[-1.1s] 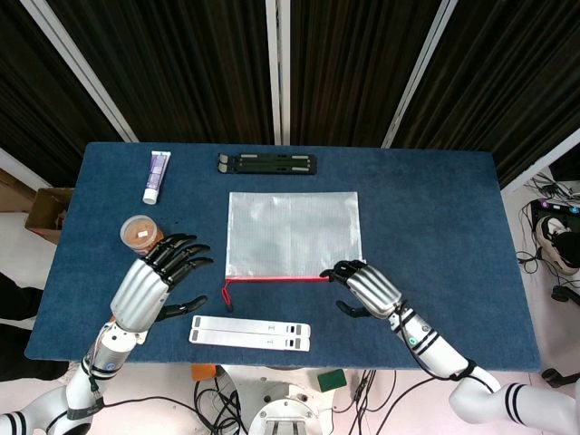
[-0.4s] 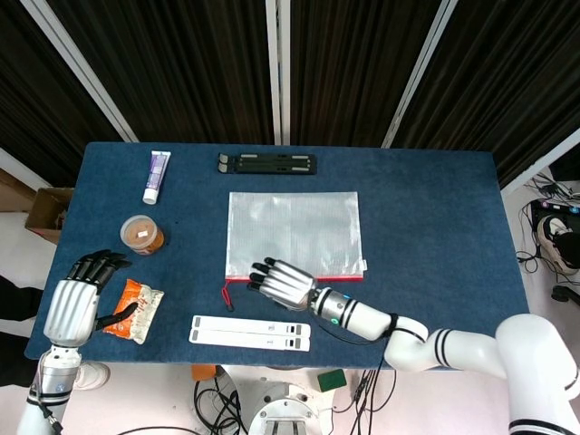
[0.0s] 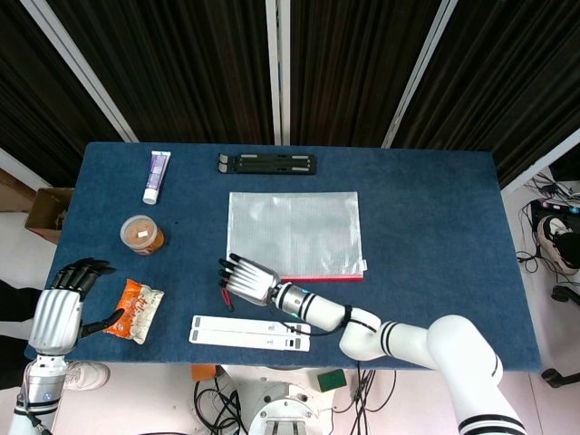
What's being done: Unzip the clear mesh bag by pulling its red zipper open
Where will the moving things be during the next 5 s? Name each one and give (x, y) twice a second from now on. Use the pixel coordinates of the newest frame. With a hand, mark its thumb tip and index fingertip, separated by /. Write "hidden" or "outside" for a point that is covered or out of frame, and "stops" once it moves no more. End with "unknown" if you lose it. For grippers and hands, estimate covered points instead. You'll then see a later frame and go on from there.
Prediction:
left robot hand: (123, 311)/(115, 270) (121, 310)/(112, 269) (121, 309)/(112, 269) (121, 310)/(112, 270) (130, 307)/(123, 266) (165, 294)/(164, 253) (210, 282)/(217, 247) (229, 283)/(233, 251) (233, 281)/(234, 257) (235, 280)/(234, 263) (236, 276)/(235, 263)
right robot hand: (232, 294)/(219, 284) (227, 304)/(205, 290) (229, 308)/(208, 291) (227, 306)/(208, 293) (230, 305)/(212, 291) (234, 296)/(217, 281) (232, 288)/(216, 274) (231, 286)/(216, 271) (231, 284)/(216, 270) (234, 284)/(220, 270) (243, 280)/(231, 268)

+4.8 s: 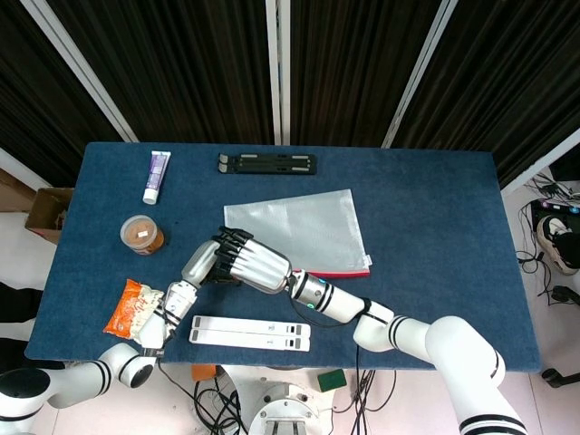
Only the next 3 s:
clear mesh bag with red zipper: (295, 237) (285, 236) (284, 235) (275, 233) (274, 230) stops
left robot hand: (237, 279)/(237, 264) (234, 271)/(232, 262) (232, 271)/(231, 262) (227, 266)/(227, 258) (218, 255)/(214, 248) (208, 251)/(203, 246) (204, 251)/(200, 246)
right robot hand: (237, 284)/(224, 271) (253, 275)/(242, 264) (254, 271)/(244, 259) (261, 268)/(251, 256) (281, 266)/(271, 255) (324, 265)/(316, 255) (350, 265)/(343, 255)

